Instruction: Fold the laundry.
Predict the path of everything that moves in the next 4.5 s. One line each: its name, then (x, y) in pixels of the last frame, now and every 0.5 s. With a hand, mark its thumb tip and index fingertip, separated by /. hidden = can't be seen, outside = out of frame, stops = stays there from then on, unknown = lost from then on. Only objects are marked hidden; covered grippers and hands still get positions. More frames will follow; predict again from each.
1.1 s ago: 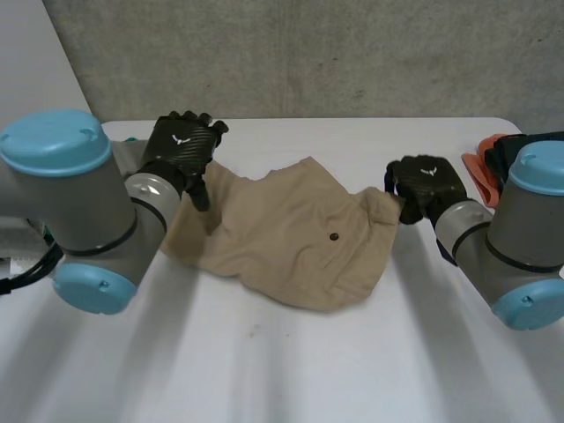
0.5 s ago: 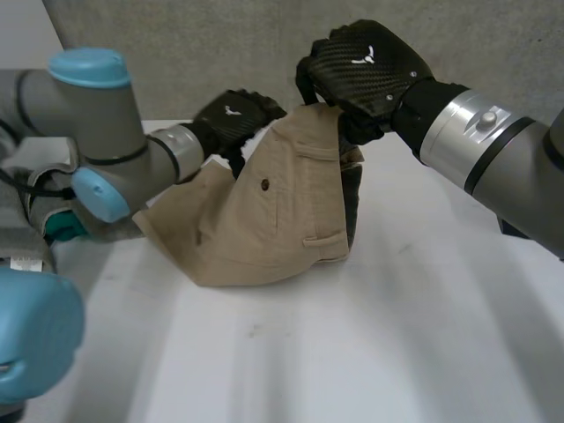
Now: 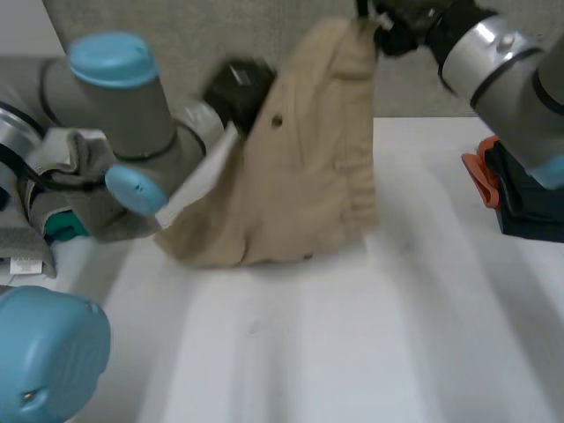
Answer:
khaki shorts: (289, 167) (271, 181) (266, 208) (261, 213) (249, 150) (271, 122) (263, 110) (271, 185) (276, 208) (279, 213)
left robot hand: (250, 139)/(279, 91) (228, 201)/(245, 169) (212, 251)/(234, 211) (187, 247)/(220, 194) (165, 136)/(180, 100) (160, 32)/(172, 16) (173, 108)/(181, 83) (168, 222)/(185, 160) (166, 254)/(182, 201) (165, 265)/(178, 235)
right robot hand: (378, 39)/(363, 18) (365, 165)/(354, 147) (368, 248)/(349, 215) (365, 276)/(342, 223) (414, 136)/(403, 101) (408, 51)/(401, 21) (382, 119)/(371, 97) (371, 233)/(354, 204) (379, 259)/(358, 231) (391, 262)/(366, 237)

